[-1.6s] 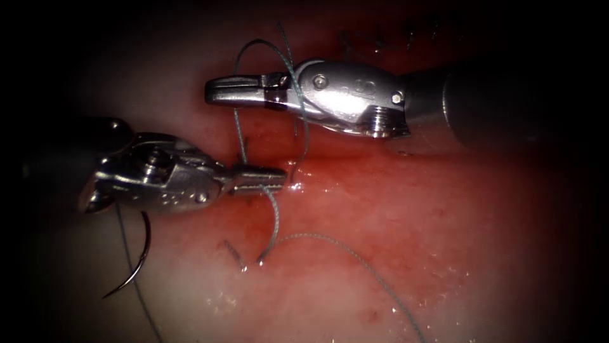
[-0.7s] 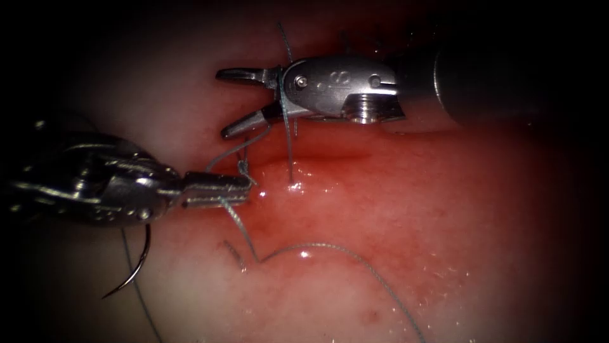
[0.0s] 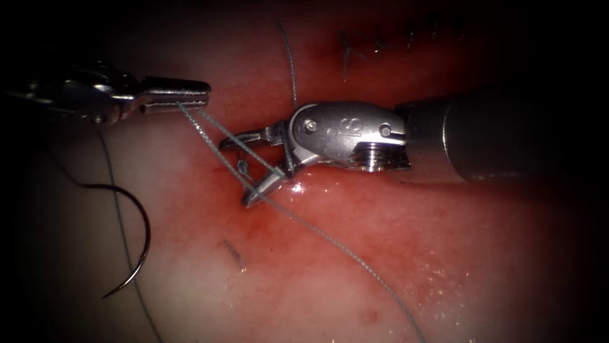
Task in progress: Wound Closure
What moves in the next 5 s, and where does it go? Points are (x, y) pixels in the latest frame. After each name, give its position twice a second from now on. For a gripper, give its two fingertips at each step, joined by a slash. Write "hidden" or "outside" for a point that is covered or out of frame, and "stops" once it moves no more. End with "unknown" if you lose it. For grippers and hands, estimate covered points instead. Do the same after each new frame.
green suture thread: (259, 195) (248, 203) (241, 210) (246, 205) (242, 212) (240, 215) (247, 218) (258, 217) (270, 214) (281, 210) (277, 210)
left gripper: (209, 88)/(207, 101) (208, 104)/(206, 117) (211, 113)/(209, 127) (222, 103)/(219, 117) (241, 111)/(238, 123) (248, 118)/(246, 130) (249, 147)/(250, 158) (257, 159)/(260, 170) (269, 150)/(272, 160) (281, 140)/(284, 151) (278, 135)/(281, 146)
right gripper: (220, 145)/(245, 204) (220, 142)/(248, 197) (222, 149)/(252, 197) (224, 150)/(251, 195) (226, 149)/(255, 197) (223, 130)/(247, 179) (229, 115)/(239, 163) (248, 105)/(247, 148) (271, 91)/(261, 129) (294, 77)/(276, 110) (298, 71)/(282, 95)

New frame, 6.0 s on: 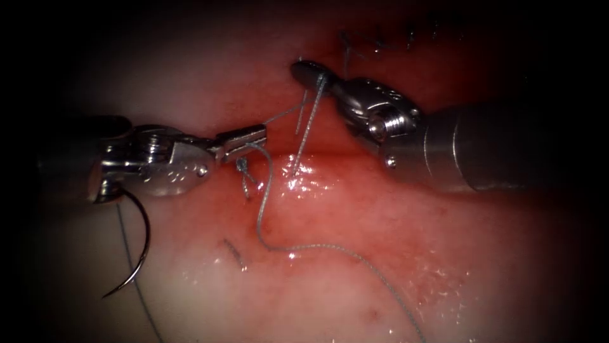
green suture thread: (262, 210) (279, 191) (300, 171) (301, 165) (296, 166) (293, 174) (291, 181) (292, 179) (294, 161) (297, 163) (286, 218)
left gripper: (265, 128)/(266, 140) (242, 84)/(244, 96) outside outside outside outside outside outside (229, 0)/(230, 5) (205, 71)/(205, 85) (199, 157)/(199, 176)
right gripper: (295, 64)/(291, 70) (284, 102)/(279, 111) (284, 155)/(278, 165) (285, 189)/(279, 200) (279, 214)/(273, 225) (286, 240)/(279, 250) (294, 260)/(286, 271) (294, 261)/(283, 278) (309, 256)/(284, 303) (309, 244)/(289, 291) (271, 208)/(265, 231)

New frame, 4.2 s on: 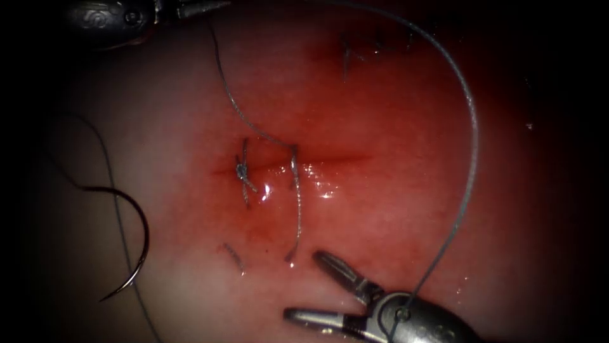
green suture thread: (294, 154) (299, 170) (278, 250) (265, 269) (277, 242) (302, 198) (310, 184) (310, 168) (309, 166) (312, 169) (308, 181)
left gripper: (229, 0)/(230, 5) (188, 119)/(188, 138) (207, 182)/(206, 201) (233, 207)/(232, 226) (217, 199)/(216, 216) (226, 178)/(226, 193) (251, 165)/(250, 179) (272, 144)/(272, 157) (274, 144)/(273, 157) (257, 150)/(256, 164) (252, 166)/(252, 179)
right gripper: (315, 254)/(285, 313) (305, 236)/(292, 275) (248, 190)/(247, 202) (183, 155)/(182, 166) (182, 122)/(182, 134) (215, 132)/(217, 144) (248, 172)/(254, 183) (259, 234)/(265, 246) (245, 249)/(272, 270) (257, 234)/(301, 267) (267, 242)/(274, 250)

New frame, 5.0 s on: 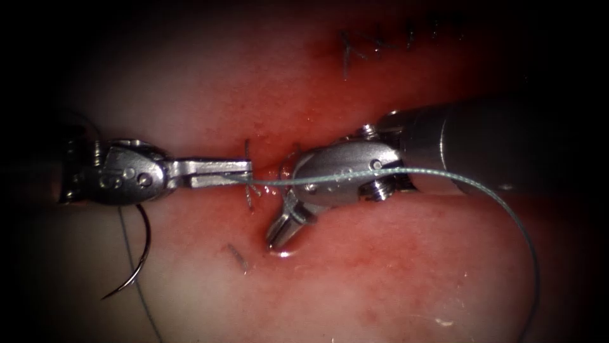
green suture thread: (308, 181) (308, 244) (301, 238) (293, 231) (285, 225) (288, 230) (290, 235) (302, 237) (316, 230) (311, 217) (306, 205)
left gripper: (252, 166)/(252, 179) (233, 241)/(233, 255) outside outside outside outside outside outside outside outside outside
right gripper: (267, 242)/(274, 250) (278, 232)/(285, 239) (280, 193)/(287, 201) (282, 155)/(289, 162) (284, 117)/(290, 124) (282, 104)/(288, 111) (281, 90)/(286, 98) (296, 86)/(302, 111) (310, 109)/(317, 154) (287, 152)/(292, 185) (264, 194)/(267, 215)

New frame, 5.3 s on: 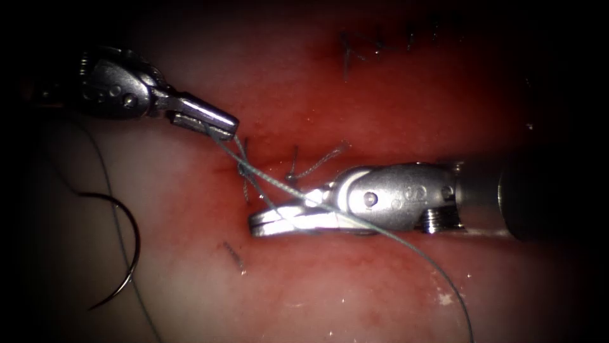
green suture thread: (303, 198) (305, 212) (308, 226) (310, 240) (307, 239) (304, 236) (305, 240) (308, 246) (310, 252) (304, 252) (305, 255)
left gripper: (238, 123)/(230, 138) (262, 151)/(254, 166) (286, 179)/(278, 193) (310, 207)/(303, 221) (320, 215)/(314, 229) (324, 219)/(318, 233) (324, 224)/(318, 239) (326, 230)/(320, 244) (327, 235)/(322, 250) (324, 239)/(318, 253) (325, 244)/(319, 258)
right gripper: (250, 220)/(252, 233) (260, 183)/(257, 213) (270, 146)/(262, 193) (280, 110)/(266, 173) (305, 137)/(288, 152) (329, 153)/(295, 176) (335, 152)/(303, 173) (325, 151)/(298, 166) (314, 150)/(293, 159) (338, 149)/(300, 171) (331, 144)/(301, 159)

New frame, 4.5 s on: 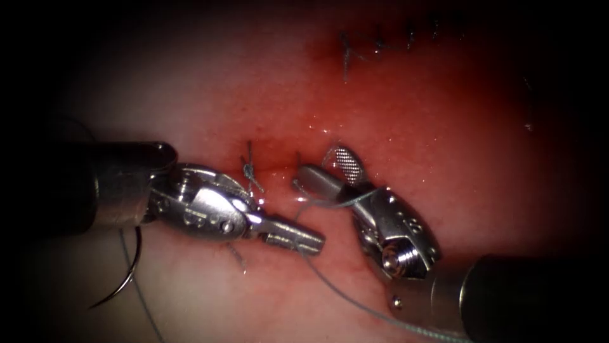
green suture thread: (304, 252) (305, 255) (306, 258) (304, 241) (299, 211) (295, 181) (298, 175) (299, 171) (295, 177) stops
left gripper: (324, 239)/(318, 253) (325, 244)/(319, 258) (327, 248)/(321, 262) (311, 213)/(306, 227) (283, 152)/(279, 165) (256, 91)/(253, 104) outside outside outside outside outside
right gripper: (338, 149)/(300, 171) (331, 144)/(301, 159) (324, 140)/(302, 147) (316, 144)/(300, 148) (308, 153)/(296, 159) (301, 162)/(292, 170) (299, 168)/(292, 175) (296, 179)/(288, 185) (285, 202)/(275, 211) (280, 201)/(264, 219) (275, 201)/(252, 227)

